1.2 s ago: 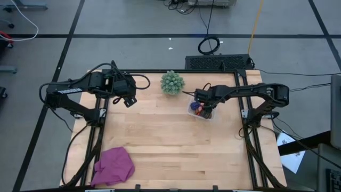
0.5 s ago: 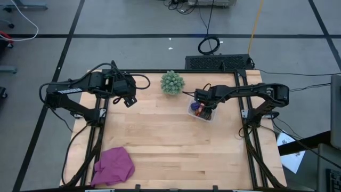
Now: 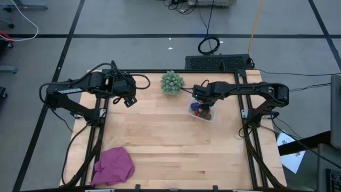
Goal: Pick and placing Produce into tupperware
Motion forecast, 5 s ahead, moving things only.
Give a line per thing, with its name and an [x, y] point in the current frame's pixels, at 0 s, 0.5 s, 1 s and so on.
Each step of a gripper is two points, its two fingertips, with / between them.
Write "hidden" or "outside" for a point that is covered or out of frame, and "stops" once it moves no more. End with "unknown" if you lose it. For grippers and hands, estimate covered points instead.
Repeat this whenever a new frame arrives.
robot's left gripper: [127, 80]/[134, 91] [127, 81]/[134, 92] [134, 82]/[140, 94] [120, 83]/[125, 95] [114, 91]/[117, 102] [112, 90]/[114, 100] [120, 98]/[123, 108] [117, 93]/[120, 102] [121, 96]/[124, 106] [128, 98]/[131, 108] [131, 98]/[134, 107]
robot's right gripper: [204, 108]/[207, 103] [199, 110]/[202, 105] [189, 114]/[191, 109] [212, 100]/[213, 94] [232, 116]/[229, 109] [239, 115]/[235, 108] [225, 117]/[222, 110] [231, 114]/[229, 107] [227, 111]/[226, 104] [223, 113]/[222, 106] [222, 114]/[221, 107]

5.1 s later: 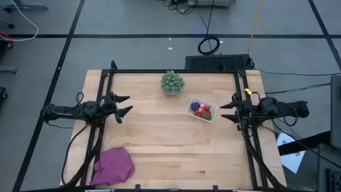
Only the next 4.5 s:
robot's right gripper: [221, 115]/[220, 108] [215, 119]/[214, 112] [214, 116]/[214, 109] [212, 117]/[211, 110] stops

